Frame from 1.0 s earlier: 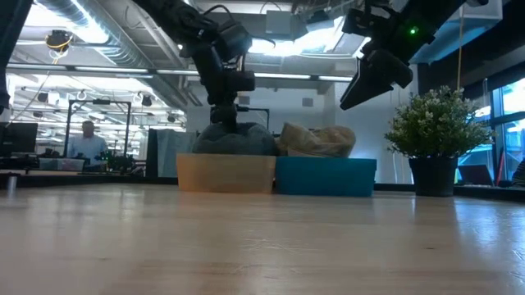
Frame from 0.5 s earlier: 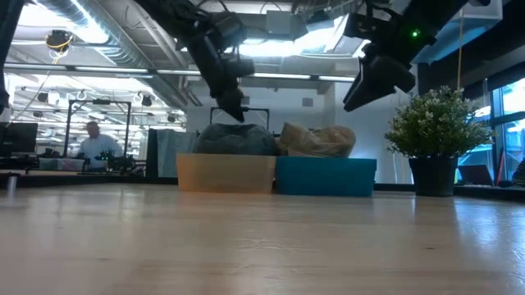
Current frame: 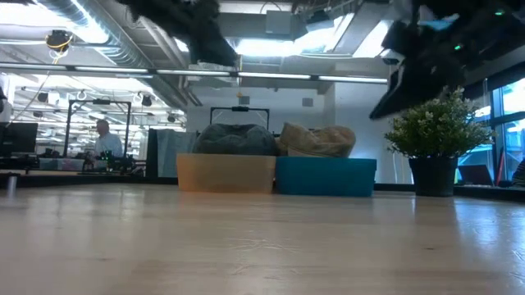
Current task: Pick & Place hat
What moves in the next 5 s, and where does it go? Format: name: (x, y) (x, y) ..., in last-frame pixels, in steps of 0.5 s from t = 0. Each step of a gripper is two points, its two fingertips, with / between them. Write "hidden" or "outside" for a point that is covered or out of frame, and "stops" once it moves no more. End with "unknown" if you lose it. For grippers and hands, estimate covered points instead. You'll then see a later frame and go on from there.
robot's left gripper: (235, 66)/(238, 61) (193, 54)/(189, 42) (165, 59)/(157, 46) (157, 57)/(148, 44) (147, 57)/(139, 45) (148, 61)/(142, 48) stops
robot's right gripper: (376, 116)/(373, 115) (415, 55)/(399, 69) (426, 69)/(409, 84) (428, 63)/(410, 78) (441, 57)/(422, 72) stops

